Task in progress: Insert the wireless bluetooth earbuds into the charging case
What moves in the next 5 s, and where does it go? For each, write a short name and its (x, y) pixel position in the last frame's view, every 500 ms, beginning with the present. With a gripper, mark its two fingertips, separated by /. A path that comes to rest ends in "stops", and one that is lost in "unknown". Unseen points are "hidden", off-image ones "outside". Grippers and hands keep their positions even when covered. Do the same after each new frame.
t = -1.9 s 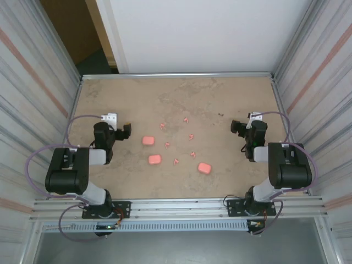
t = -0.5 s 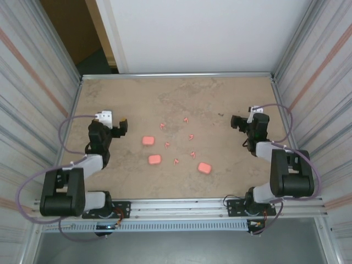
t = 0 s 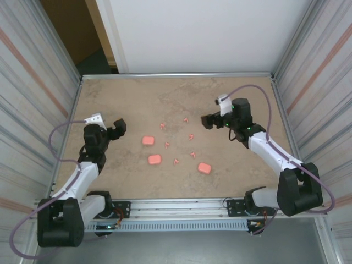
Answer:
pink charging case: (148, 141) (148, 141) (148, 141) (148, 141) (148, 141) (148, 140) (152, 130) (159, 124) (165, 120) (167, 117) (167, 117)
robot's left gripper: (104, 125)/(121, 120) (106, 130)/(122, 124) (102, 133)/(118, 127) (102, 135)/(118, 128) (102, 135)/(119, 129) (102, 135)/(119, 129) (108, 134)/(123, 129) (126, 122)/(135, 121) (150, 121)/(156, 124) (161, 122)/(165, 125) (163, 122)/(166, 124)
robot's right gripper: (204, 116)/(220, 109) (172, 138)/(178, 120) (156, 148)/(156, 130) (150, 144)/(152, 130) (150, 146)/(151, 134) (150, 144)/(151, 137) (154, 137)/(155, 129) (166, 127)/(167, 119) (171, 122)/(173, 113) (169, 124)/(171, 115) (169, 124)/(171, 115)

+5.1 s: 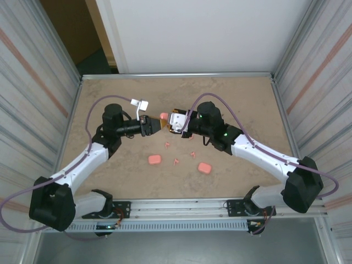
pink charging case: (167, 117) (166, 117) (165, 118) (167, 119) (168, 120) (168, 120) (168, 118) (165, 118) (157, 123) (152, 128) (151, 128)
robot's left gripper: (164, 122)/(166, 124) (166, 122)/(167, 123) (164, 121)/(165, 122) (164, 121)/(165, 124) (168, 123)/(169, 127) (167, 123)/(169, 126) (168, 123)/(169, 127) (166, 122)/(167, 126) (156, 128)/(158, 131) (151, 132)/(153, 135) (151, 132)/(153, 136)
robot's right gripper: (169, 124)/(170, 115) (168, 124)/(170, 115) (174, 130)/(180, 115) (172, 125)/(181, 108) (171, 125)/(179, 109) (172, 122)/(180, 107) (173, 116)/(181, 102) (176, 115)/(185, 102) (180, 109)/(191, 102) (173, 112)/(181, 109) (162, 118)/(168, 115)

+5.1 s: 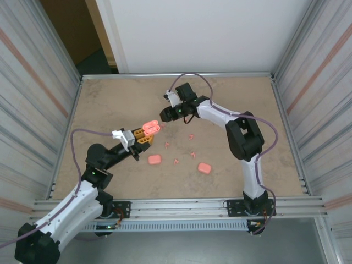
pink charging case: (151, 128) (151, 128) (152, 128) (152, 128) (152, 128) (152, 129) (153, 129) (156, 128) (158, 128) stops
pink earbud: (162, 126) (162, 126) (162, 126) (162, 126) (162, 127) (163, 128) (169, 128) (175, 119) (170, 115) (163, 119) (156, 125)
robot's left gripper: (151, 132)/(153, 136) (151, 132)/(153, 136) (151, 132)/(154, 136) (152, 132)/(154, 136) (152, 132)/(154, 136) (152, 133)/(154, 136) (152, 133)/(154, 136) (155, 133)/(157, 136) (157, 133)/(159, 135) stops
robot's right gripper: (161, 118)/(167, 115) (156, 121)/(161, 119) (157, 124)/(162, 122) (158, 125)/(162, 123) (159, 127)/(163, 125) (161, 127)/(163, 126) (170, 127)/(172, 126) (178, 117)/(180, 115) (174, 113)/(175, 111) (163, 119)/(165, 117) (158, 124)/(160, 122)

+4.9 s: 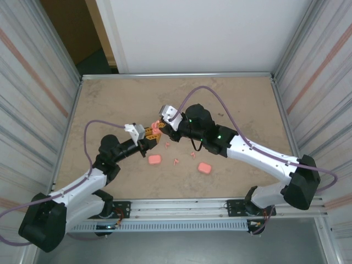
robot's right gripper: (159, 124)/(160, 121) (158, 125)/(159, 122) (157, 126)/(159, 123) (157, 127)/(158, 125) (157, 130)/(159, 126) (156, 134)/(160, 124) (168, 118)/(176, 107) (186, 107)/(196, 104) (190, 109)/(199, 109) (188, 112)/(196, 112) (184, 114)/(192, 114)

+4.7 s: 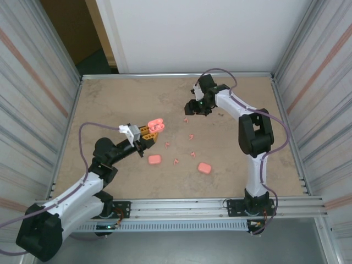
pink earbud: (186, 120) (186, 120) (186, 120) (186, 120) (186, 120) (186, 120) (186, 120) hidden hidden hidden (168, 114)
robot's right gripper: (187, 114)/(195, 113) (183, 115)/(191, 114) (182, 116)/(189, 116) (181, 118)/(188, 117) (182, 120)/(188, 119) (184, 120)/(188, 119) (184, 121)/(187, 120) (188, 112)/(191, 112) (185, 108)/(188, 107) (177, 111)/(180, 108) (168, 114)/(170, 111)

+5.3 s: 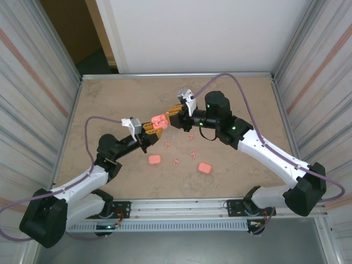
pink earbud: (166, 116) (163, 119) stops
robot's right gripper: (166, 116)/(168, 112) (164, 117)/(166, 114) (163, 118)/(165, 115) (163, 120)/(165, 116) (163, 122)/(166, 117) (168, 116)/(174, 108) (170, 116)/(176, 109) (168, 117)/(175, 111) (168, 118)/(174, 111) (174, 114)/(182, 107) (168, 121)/(174, 112)

